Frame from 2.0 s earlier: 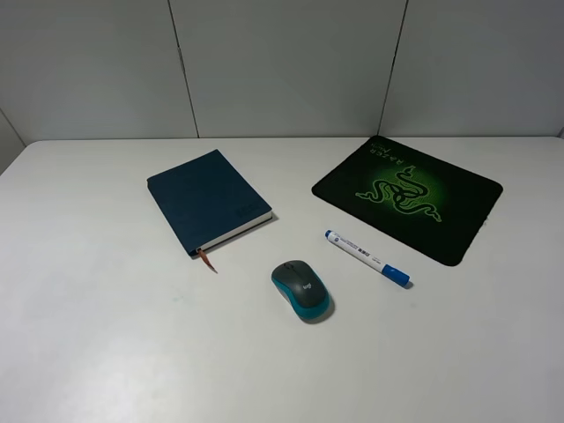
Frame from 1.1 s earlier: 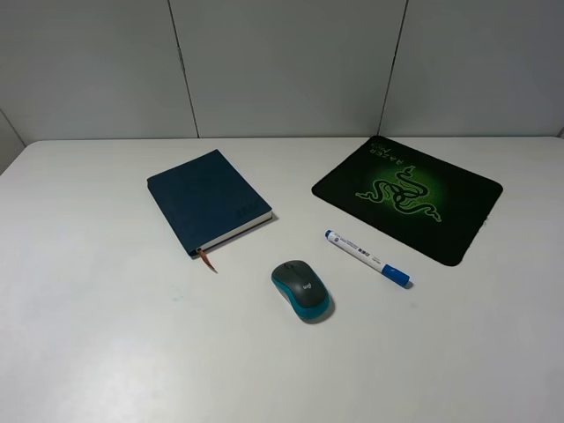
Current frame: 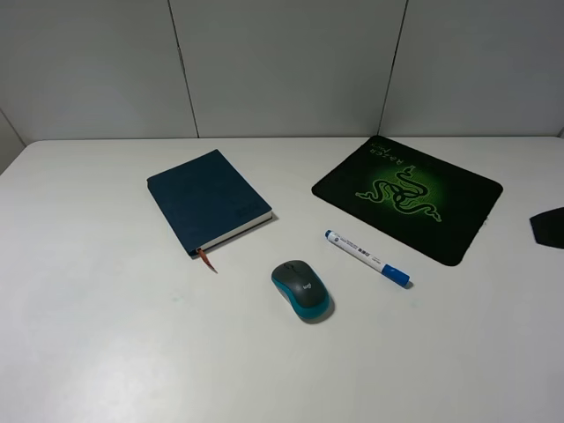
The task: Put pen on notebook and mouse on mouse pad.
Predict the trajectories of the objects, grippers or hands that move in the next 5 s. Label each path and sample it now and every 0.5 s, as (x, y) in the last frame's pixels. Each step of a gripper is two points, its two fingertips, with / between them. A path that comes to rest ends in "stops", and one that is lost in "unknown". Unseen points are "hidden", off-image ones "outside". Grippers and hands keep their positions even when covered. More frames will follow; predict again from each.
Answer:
white marker pen with blue cap: (368, 258) (368, 258) (368, 258) (368, 258) (368, 258) (368, 258) (368, 258) (368, 258) (368, 257) (368, 252) (368, 247)
black robot gripper: (536, 241)/(530, 219) (461, 242)/(471, 222) (386, 243)/(412, 225) (361, 248)/(386, 225) (352, 262)/(375, 236) (349, 274)/(373, 245) (349, 281)/(372, 251) (352, 279)/(372, 253) (362, 268)/(370, 257) (364, 262)/(371, 251) (366, 256)/(373, 245)

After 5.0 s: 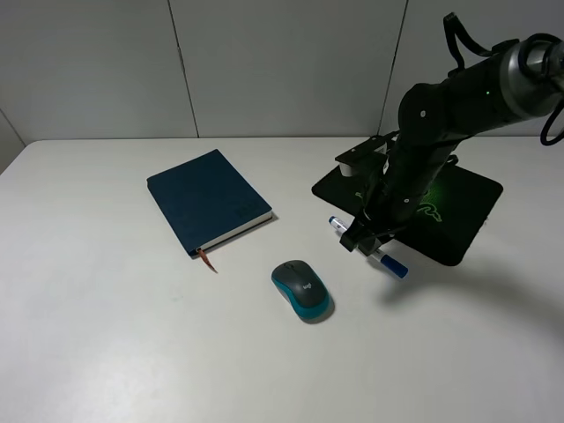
white marker pen with blue cap: (368, 247) (365, 222) (330, 189) (264, 177) (232, 180) (219, 190) (216, 194) stops
black robot gripper: (366, 256)/(373, 245) (362, 230)/(369, 220) (323, 197)/(331, 187) (262, 185)/(270, 175) (231, 187)/(239, 177) (218, 194)/(226, 185) (215, 200)/(223, 191) (214, 205)/(226, 193) (206, 207)/(234, 186) (197, 202)/(243, 173) (215, 191)/(262, 158)

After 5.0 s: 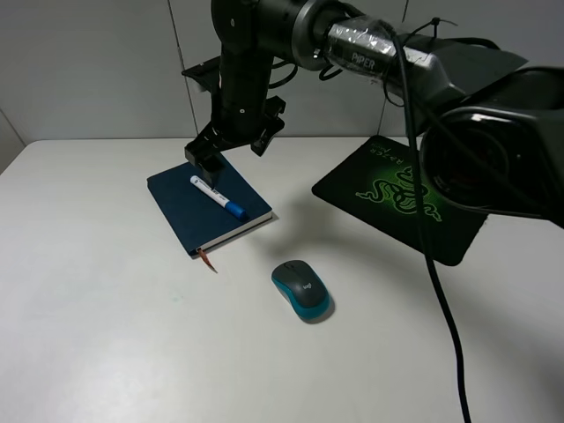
grey and teal mouse: (300, 290) (300, 290) (300, 290) (300, 290) (300, 290) (300, 290) (300, 290) (300, 290) (301, 289) (304, 287) (302, 277)
black robot gripper: (212, 188)/(259, 155) (249, 226)/(296, 189) (274, 267)/(327, 231) (268, 272)/(322, 237) (261, 277)/(318, 244) (262, 284)/(320, 251) (271, 296)/(327, 262) (281, 316)/(334, 280) (283, 316)/(333, 281) (290, 312)/(330, 283) (290, 301)/(325, 275)

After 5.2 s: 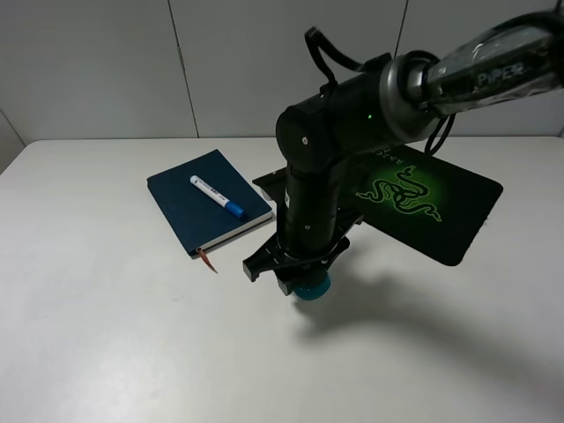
grey and teal mouse: (300, 271) (311, 258) (345, 226) (384, 194) (409, 175) (411, 176) (411, 180) (404, 190) stops
black robot gripper: (287, 294)/(323, 269) (296, 282)/(334, 256) (329, 247)/(366, 226) (369, 212)/(403, 195) (396, 191)/(428, 178) (397, 190)/(429, 179) (397, 191)/(429, 181) (388, 193)/(438, 179) (393, 180)/(445, 169) (403, 164)/(462, 159) (441, 176)/(513, 169)

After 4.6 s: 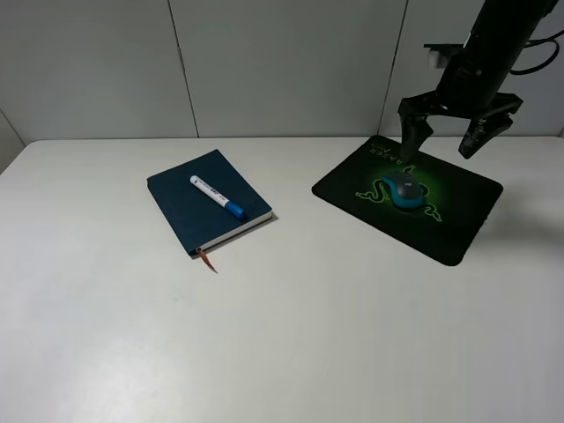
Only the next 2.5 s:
black robot gripper: (405, 162)/(464, 158) (446, 177)/(519, 170) (523, 256)/(562, 256) outside outside outside

